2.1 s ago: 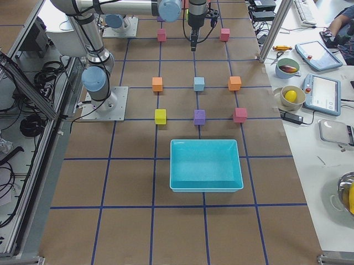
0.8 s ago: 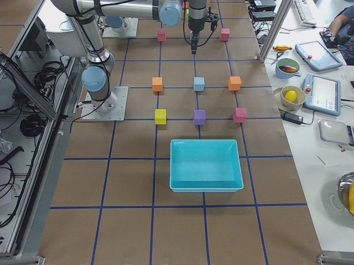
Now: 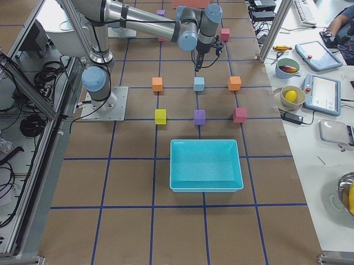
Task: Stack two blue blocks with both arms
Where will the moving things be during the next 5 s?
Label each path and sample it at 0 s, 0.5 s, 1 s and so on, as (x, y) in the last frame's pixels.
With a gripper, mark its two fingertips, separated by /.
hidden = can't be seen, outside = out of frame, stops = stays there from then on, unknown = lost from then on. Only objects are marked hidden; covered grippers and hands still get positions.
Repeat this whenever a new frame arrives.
light blue block: (199, 84) (199, 84) (199, 84) (199, 84) (198, 81) (197, 76) (190, 67) (176, 57) (169, 56) stops
light blue block: hidden hidden (195, 34) (195, 34) hidden hidden hidden hidden (199, 32) (197, 30) (195, 26)
right gripper: (197, 72)/(197, 68) (200, 80)/(199, 75) (201, 85)/(200, 80) (200, 87)/(200, 81) (198, 84)/(198, 79) (196, 78)/(197, 73) (189, 68)/(190, 64) (174, 58)/(176, 55) (167, 57)/(169, 54) stops
left gripper: outside outside (196, 17)/(196, 14) (196, 27)/(196, 24) (196, 32)/(196, 29) (196, 33)/(196, 30) (197, 34)/(197, 31) (199, 34)/(199, 31) (199, 34)/(199, 31) (198, 32)/(198, 28) (196, 29)/(196, 25)

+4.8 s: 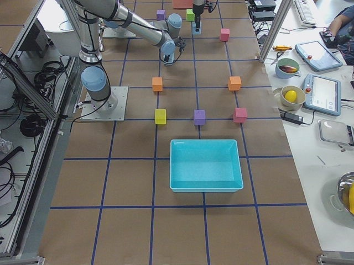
light blue block: (196, 28) (191, 27) (182, 32) (173, 36) (171, 41) (170, 46) (169, 50) stops
right gripper: (167, 60)/(169, 56) (172, 59)/(174, 54) (184, 56)/(185, 53) (196, 54)/(196, 51) (195, 53)/(195, 50) (192, 52)/(193, 49) (191, 50)/(191, 47) (187, 49)/(189, 46) stops
left gripper: (197, 31)/(197, 27) (191, 30)/(191, 26) (183, 34)/(183, 31) (174, 39)/(174, 35) (172, 44)/(172, 40) (171, 50)/(171, 45) (170, 54)/(170, 49) (170, 54)/(170, 49) (174, 48)/(174, 43) (181, 38)/(181, 35) (185, 30)/(185, 27)

